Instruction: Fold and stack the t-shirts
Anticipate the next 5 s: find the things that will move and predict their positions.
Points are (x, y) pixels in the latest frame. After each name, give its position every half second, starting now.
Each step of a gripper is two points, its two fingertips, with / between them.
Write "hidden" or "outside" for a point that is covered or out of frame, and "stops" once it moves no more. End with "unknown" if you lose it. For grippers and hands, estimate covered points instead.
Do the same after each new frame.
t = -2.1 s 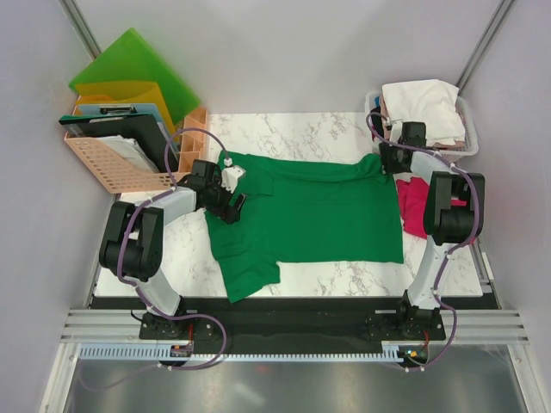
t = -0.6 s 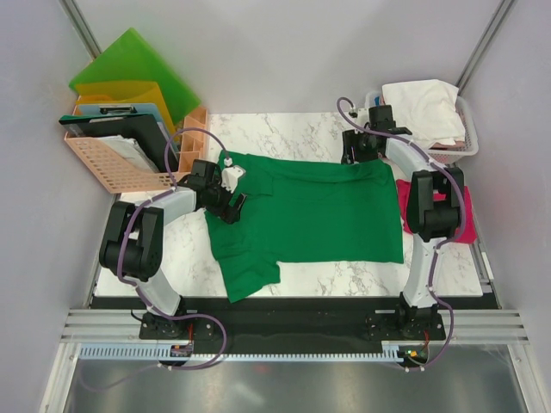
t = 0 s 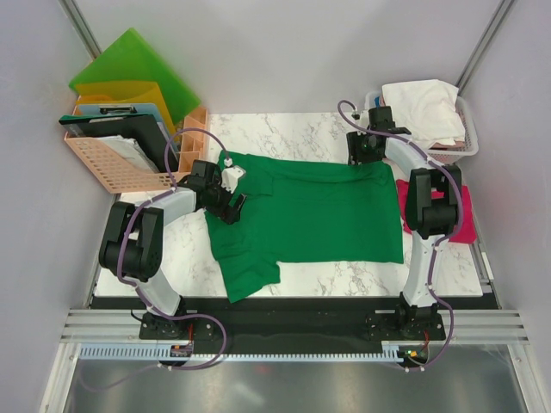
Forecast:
robot's left gripper: (221, 205)/(239, 219) (221, 205)/(239, 219) (221, 205)/(239, 219) (221, 205)/(239, 219) (221, 206)/(238, 220) (221, 206)/(238, 220) (221, 206)/(239, 220) (221, 206)/(239, 220) (204, 191)/(226, 207) (200, 184)/(223, 199) (211, 202)/(232, 221)
robot's right gripper: (349, 164)/(363, 161) (364, 176)/(364, 176) (369, 178)/(396, 170) (371, 191)/(392, 187) (378, 185)/(394, 186) (385, 187)/(385, 187) (390, 160)/(391, 160) (382, 181)/(401, 181) (395, 185)/(423, 181) (390, 188)/(416, 184) (381, 210)/(402, 206)

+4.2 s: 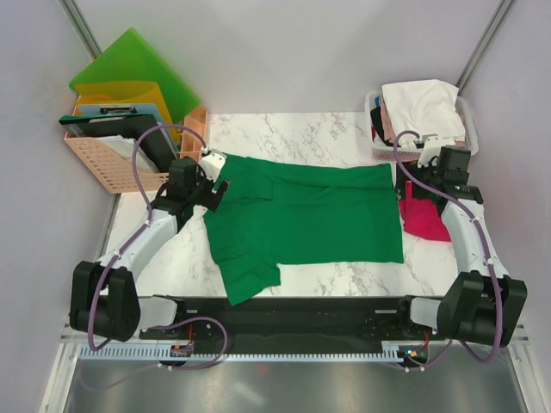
robot's left gripper: (193, 179)/(218, 193) (209, 192)/(230, 208) (216, 205)/(235, 222) (217, 195)/(237, 209) (222, 191)/(234, 197) (229, 194)/(229, 194) (227, 196)/(227, 196) (210, 190)/(227, 198) (220, 220)/(234, 231) (216, 210)/(237, 224) (156, 171)/(190, 183)
robot's right gripper: (395, 189)/(424, 185) (384, 191)/(408, 188) (381, 206)/(401, 202) (368, 194)/(386, 190) (369, 198)/(383, 195) (369, 201)/(381, 198) (368, 188)/(381, 186) (372, 194)/(395, 186) (384, 221)/(409, 209) (353, 224)/(374, 213) (332, 208)/(353, 197)

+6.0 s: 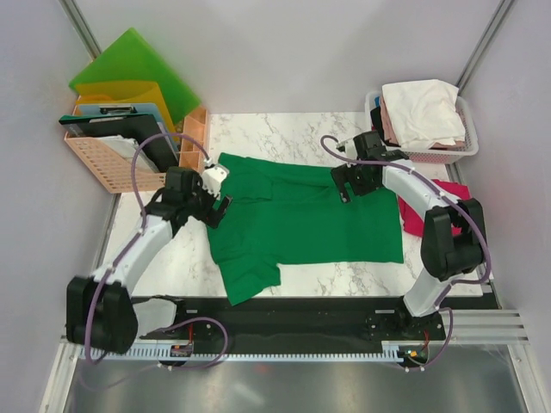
robot's left gripper: (201, 198)/(223, 214) (219, 191)/(240, 203) (231, 195)/(251, 205) (221, 185)/(243, 193) (217, 180)/(238, 186) (202, 165)/(227, 176) (192, 233)/(210, 251) (211, 230)/(225, 260) (230, 258)/(233, 288) (237, 266)/(237, 295) (245, 259)/(248, 288)
robot's right gripper: (342, 200)/(366, 190) (363, 203)/(387, 197) (359, 201)/(382, 195) (355, 190)/(378, 185) (353, 192)/(377, 186) (371, 175)/(399, 166) (375, 213)/(402, 204) (363, 221)/(388, 214) stops

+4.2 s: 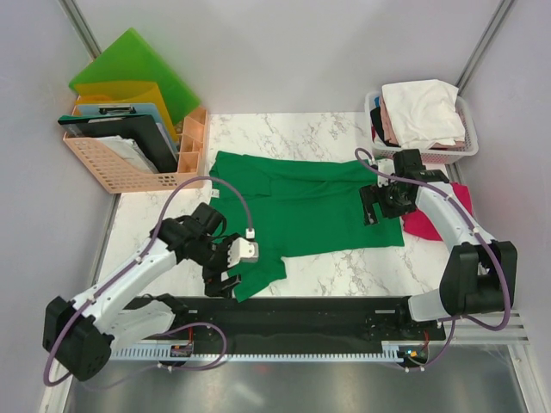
robot's left gripper: (232, 268)/(231, 296) (242, 254)/(245, 284) (251, 260)/(253, 290) (259, 273)/(258, 303) (266, 277)/(266, 286) (265, 276)/(265, 276) (253, 265)/(253, 265) (244, 248)/(244, 248) (248, 246)/(248, 246) stops
robot's right gripper: (365, 223)/(390, 216) (365, 222)/(390, 215) (366, 222)/(390, 215) (366, 223)/(391, 215) (366, 224)/(391, 217) (365, 226)/(389, 219) (365, 229)/(388, 220) (374, 234)/(398, 225) (384, 259)/(408, 249) (386, 261)/(408, 251) (382, 252)/(399, 245)

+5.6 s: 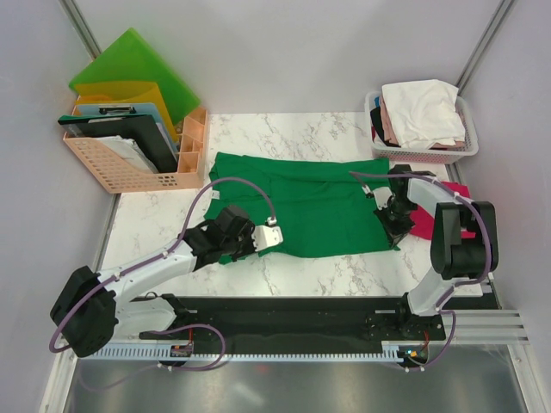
green t-shirt: (300, 207) (298, 205) (298, 196) (298, 191) stops
robot's left gripper: (251, 244)/(251, 244) (250, 234)/(250, 234) (242, 207)/(242, 207) (243, 182)/(243, 182) (242, 179)/(248, 190) (219, 168)/(231, 186) (182, 148)/(212, 168) (171, 168)/(202, 186) (172, 171)/(202, 189) (174, 174)/(203, 192) (175, 178)/(203, 196)
robot's right gripper: (391, 246)/(391, 246) (385, 227)/(385, 227) (376, 205)/(376, 205) (372, 192)/(372, 192) (362, 193)/(382, 189) (371, 192)/(398, 184) (374, 204)/(392, 200) (364, 198)/(385, 194) (376, 184)/(376, 184) (381, 178)/(381, 178) (387, 179)/(409, 174)

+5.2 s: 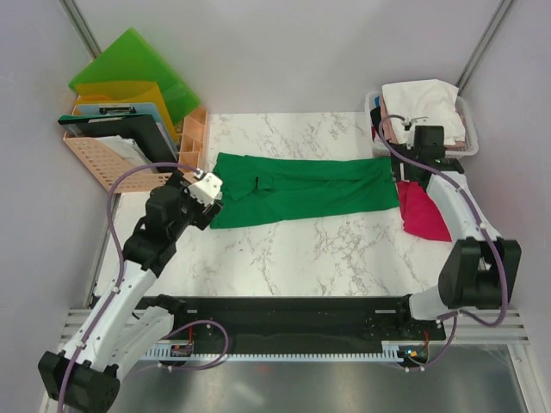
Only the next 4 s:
robot's left gripper: (183, 184)/(209, 204) (219, 187)/(236, 208) (229, 174)/(245, 194) (232, 185)/(244, 200) (236, 195)/(241, 202) (238, 197)/(238, 197) (232, 182)/(232, 182) (216, 168)/(230, 182) (219, 167)/(235, 182)
robot's right gripper: (398, 175)/(427, 172) (395, 184)/(424, 181) (395, 184)/(424, 181) (395, 185)/(423, 182) (393, 186)/(422, 183) (391, 188)/(419, 185) (389, 189)/(416, 185) (385, 191)/(412, 187) (383, 193)/(410, 189)

